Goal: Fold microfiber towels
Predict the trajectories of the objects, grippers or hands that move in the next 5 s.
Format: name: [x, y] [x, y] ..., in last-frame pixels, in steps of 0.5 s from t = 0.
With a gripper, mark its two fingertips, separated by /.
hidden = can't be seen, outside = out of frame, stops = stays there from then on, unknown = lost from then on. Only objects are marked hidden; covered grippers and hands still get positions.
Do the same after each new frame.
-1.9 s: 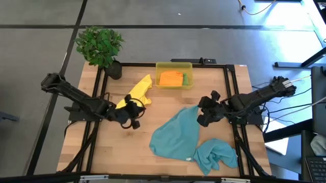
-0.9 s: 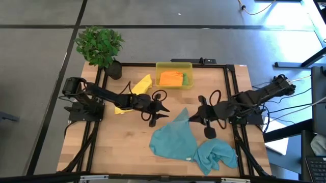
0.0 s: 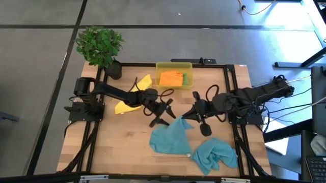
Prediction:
teal towel with white tag: [172, 137] [172, 139] [173, 137] [172, 135] [168, 134] [166, 135] stops
robot's left gripper: [176, 120]/[171, 127] [176, 132]/[169, 138] [178, 128]/[178, 128] [172, 116]/[172, 116] [158, 132]/[158, 132] [155, 131]/[154, 136] [163, 118]/[161, 124] [166, 117]/[165, 122] [169, 120]/[168, 124] [166, 114]/[165, 118] [165, 119]/[164, 124]
robot's right gripper: [182, 119]/[182, 118] [180, 117]/[180, 117] [182, 121]/[182, 121] [189, 125]/[189, 125] [181, 137]/[181, 136] [179, 151]/[179, 150] stops

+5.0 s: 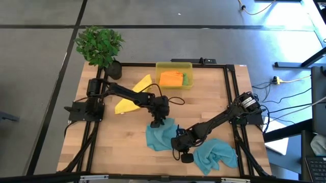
teal towel with white tag: [164, 134] [164, 133] [164, 134] [164, 134] [165, 133] [168, 131] [171, 131] [171, 133] stops
robot's left gripper: [165, 119]/[164, 124] [167, 116]/[167, 116] [170, 120]/[169, 123] [171, 119]/[170, 124] [171, 118]/[171, 121] [171, 118]/[171, 118] [172, 118]/[172, 119] [170, 125]/[170, 126] [170, 126]/[169, 129] stops

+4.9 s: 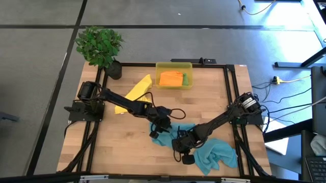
teal towel with white tag: [171, 134] [172, 134] [172, 132] [170, 131] [169, 130] [167, 130] [165, 135] [165, 133] [166, 126] [167, 121] [170, 120]
robot's left gripper: [171, 128]/[169, 132] [169, 126]/[169, 126] [163, 121]/[163, 121] [156, 112]/[156, 112] [145, 105]/[145, 105] [139, 121]/[139, 121] [138, 115]/[138, 115] [142, 107]/[142, 107] [148, 99]/[148, 99] [153, 92]/[153, 92] [154, 88]/[154, 88]
robot's right gripper: [180, 153]/[180, 152] [180, 152]/[180, 152] [184, 142]/[184, 142] [189, 129]/[189, 129] [188, 124]/[188, 124] [192, 134]/[192, 134] [195, 132]/[195, 132] [195, 115]/[195, 115] [196, 105]/[196, 105] [197, 94]/[198, 94] [197, 90]/[197, 90]

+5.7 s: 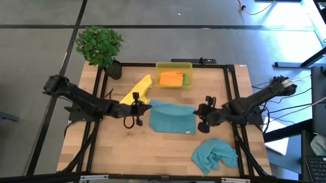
robot's left gripper: [152, 106]/[152, 106] [150, 111]/[150, 111] [160, 103]/[160, 103] [156, 112]/[156, 112] [156, 117]/[156, 117] [156, 123]/[156, 123] [155, 120]/[155, 120] [153, 126]/[153, 126] [152, 127]/[150, 131] [152, 127]/[150, 133] [156, 125]/[154, 131]
robot's right gripper: [194, 113]/[194, 113] [197, 113]/[197, 113] [202, 92]/[202, 92] [197, 112]/[197, 112] [196, 124]/[196, 124] [194, 133]/[194, 132] [193, 133]/[193, 133] [193, 133]/[193, 133] [194, 135]/[194, 134] [195, 139]/[195, 137] [194, 135]/[194, 130]

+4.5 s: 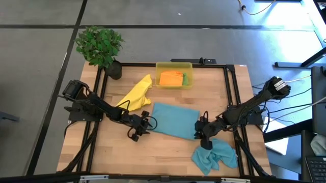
robot's left gripper: [152, 127]/[150, 133] [156, 125]/[154, 131] [155, 122]/[154, 127] [157, 125]/[157, 125] [153, 125]/[153, 125] [154, 124]/[154, 124] [153, 115]/[153, 116] [155, 109]/[154, 113] [165, 133]/[164, 137] [173, 139]/[172, 142] [168, 141]/[167, 144]
robot's right gripper: [195, 139]/[195, 137] [194, 135]/[194, 130] [194, 116]/[194, 116] [195, 110]/[195, 110] [198, 108]/[198, 108] [199, 113]/[199, 113] [202, 123]/[202, 123] [194, 139]/[194, 139] [180, 114]/[180, 114] [170, 108]/[170, 108] [174, 103]/[174, 103]

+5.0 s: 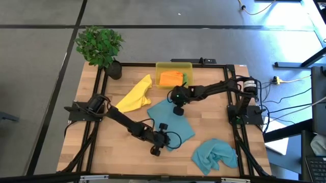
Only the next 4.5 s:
teal towel with white tag: [170, 124] [168, 127] [165, 128] [165, 129] [165, 129] [165, 129] [165, 129] [164, 127] [164, 125] [164, 124]
robot's left gripper: [168, 141]/[167, 144] [158, 142]/[157, 145] [152, 141]/[150, 143] [155, 143]/[154, 146] [151, 150]/[148, 154] [152, 149]/[149, 154] [153, 148]/[150, 154] [153, 148]/[150, 154] [150, 145]/[147, 150] [148, 142]/[145, 149]
robot's right gripper: [174, 103]/[174, 103] [180, 108]/[180, 108] [181, 116]/[182, 116] [179, 119]/[179, 118] [179, 147]/[176, 140] [179, 155]/[175, 148] [175, 154]/[172, 148] [175, 152]/[174, 151] [172, 146]/[172, 146] [170, 142]/[170, 142]

